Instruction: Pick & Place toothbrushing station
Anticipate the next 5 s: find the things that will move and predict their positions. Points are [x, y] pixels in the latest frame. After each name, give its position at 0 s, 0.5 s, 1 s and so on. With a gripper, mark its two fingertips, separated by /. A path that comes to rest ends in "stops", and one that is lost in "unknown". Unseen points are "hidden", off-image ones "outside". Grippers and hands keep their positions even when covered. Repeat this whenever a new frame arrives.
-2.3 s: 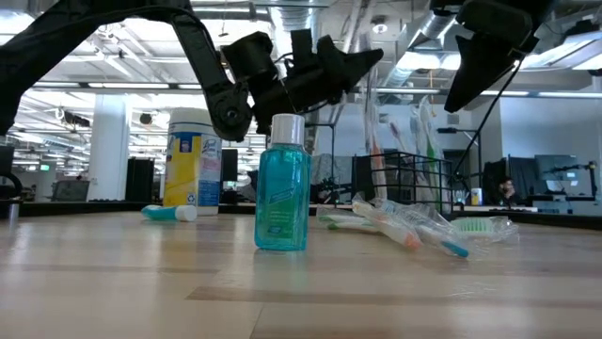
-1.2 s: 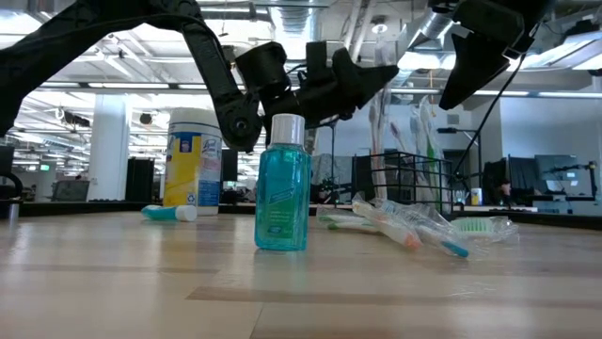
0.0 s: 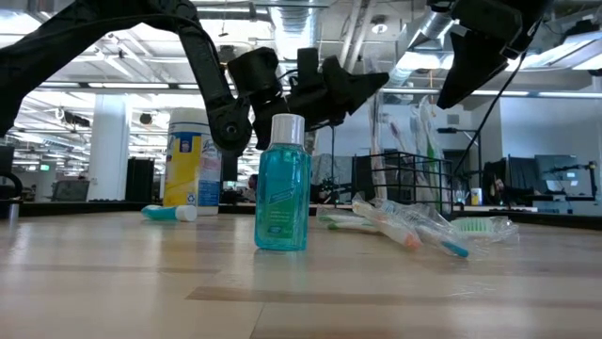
robot's left gripper: [388, 77]/[389, 76] [387, 87]/[388, 85] [385, 90]/[388, 85] [380, 76]/[383, 71] [370, 58]/[373, 53] [334, 70]/[333, 66] [323, 93]/[319, 89] [314, 99]/[308, 93] stops
robot's right gripper: [440, 108]/[445, 108] [438, 107]/[443, 107] [438, 107]/[443, 107] [438, 108]/[443, 107] [438, 108]/[443, 107] [436, 108]/[441, 108] [427, 103]/[433, 106] [415, 145]/[423, 150] [401, 176]/[411, 185] [400, 178]/[410, 188] [384, 205]/[395, 215]

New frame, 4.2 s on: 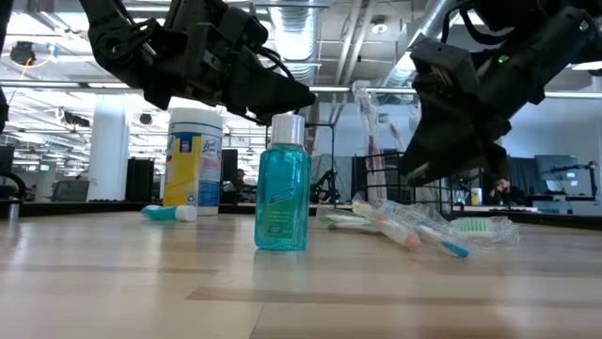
wrapped blue toothbrush: [420, 227] [419, 227] [418, 228] [423, 226] [429, 194] [429, 152] [427, 116] [424, 87] [420, 90] [409, 95] [400, 101]
robot's right gripper: [399, 175]/[409, 185] [397, 203]/[407, 212] [384, 207]/[394, 217] [390, 215]/[391, 216] [379, 177]/[379, 177] [394, 93]/[394, 93] [411, 60]/[411, 60] [421, 54]/[421, 54] [414, 54]/[414, 54] [393, 41]/[393, 41] [403, 58]/[403, 58]

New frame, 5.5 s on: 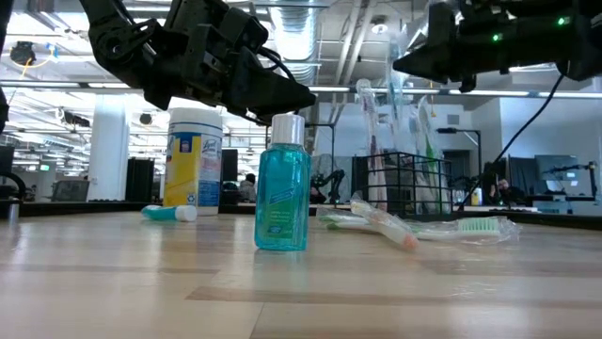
wrapped blue toothbrush: [395, 109] [391, 133] [391, 142] [389, 145] [389, 148] stops
robot's right gripper: [392, 67]/[392, 67] [389, 94]/[389, 94] [385, 107]/[385, 107] [385, 111]/[385, 111] [383, 106]/[388, 109] [399, 70]/[407, 76] [413, 67]/[416, 75] [398, 98]/[401, 105] [392, 172]/[398, 180] [373, 198]/[381, 206] [364, 201]/[372, 209]

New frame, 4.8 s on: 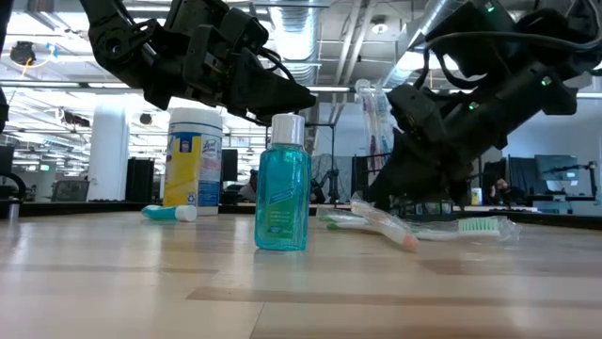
wrapped orange toothbrush: [383, 222] [383, 222] [383, 223] [376, 228] [389, 218] [399, 178] [397, 125] [409, 89] [407, 53] stops
wrapped green toothbrush: [420, 228] [420, 228] [420, 228] [411, 228] [403, 228] stops
robot's left gripper: [314, 101]/[309, 96] [314, 101]/[309, 96] [314, 101]/[309, 96] [314, 101]/[309, 96] [314, 102]/[308, 97] [314, 102]/[308, 97] [314, 101]/[309, 95] [323, 60]/[318, 52] [322, 21]/[317, 13] [329, 19]/[325, 11] [329, 0]/outside
robot's right gripper: [366, 201]/[374, 210] [364, 202]/[372, 210] [363, 202]/[371, 211] [362, 220]/[371, 228] [342, 223]/[343, 224] [334, 164]/[334, 164] [344, 114]/[344, 114] [355, 74]/[355, 74] [355, 33]/[355, 33] [354, 30]/[354, 30] [353, 27]/[353, 27]

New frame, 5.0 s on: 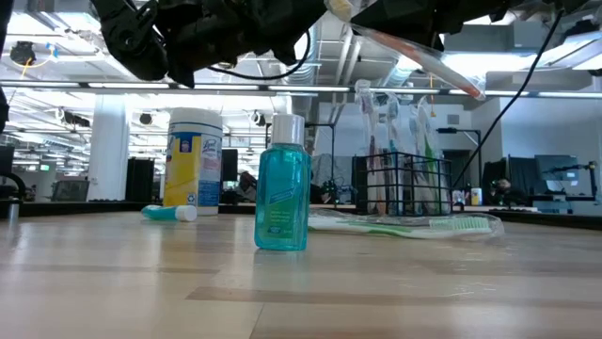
wrapped orange toothbrush: [406, 49] [406, 49] [407, 50] [408, 51] [360, 84] [364, 92] [339, 90] [300, 83] [296, 84] [291, 84] [331, 86]
robot's left gripper: [329, 0]/outside [334, 7]/outside outside outside outside [328, 1]/[328, 1] stops
robot's right gripper: [353, 27]/[353, 27] [353, 27]/[353, 27] [354, 30]/[354, 30] [354, 32]/[354, 33] [354, 29]/[355, 37] [349, 32]/[352, 49] [347, 31]/[352, 51] [320, 50]/[326, 69] [318, 47]/[323, 66] [314, 36]/[320, 56] [300, 44]/[306, 64]

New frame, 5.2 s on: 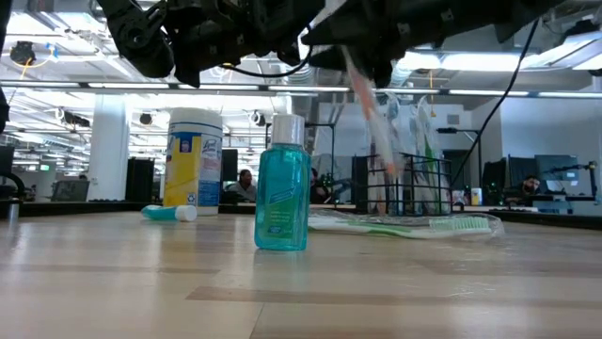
wrapped orange toothbrush: [361, 89] [343, 94] [342, 95] [346, 93] [362, 89] [379, 84] [420, 78] [452, 83] [460, 85] [466, 84] [455, 92]
robot's left gripper: outside outside outside outside [328, 4]/[325, 0] [299, 0]/outside [303, 10]/[294, 0] stops
robot's right gripper: [302, 43]/[308, 62] [313, 38]/[315, 53] [315, 46]/[318, 60] [317, 56]/[317, 58] [317, 60]/[317, 60] [338, 50]/[338, 51] [411, 36]/[412, 36] [446, 62]/[447, 62] [453, 67]/[453, 67] [459, 67]/[459, 67] [445, 66]/[445, 66]

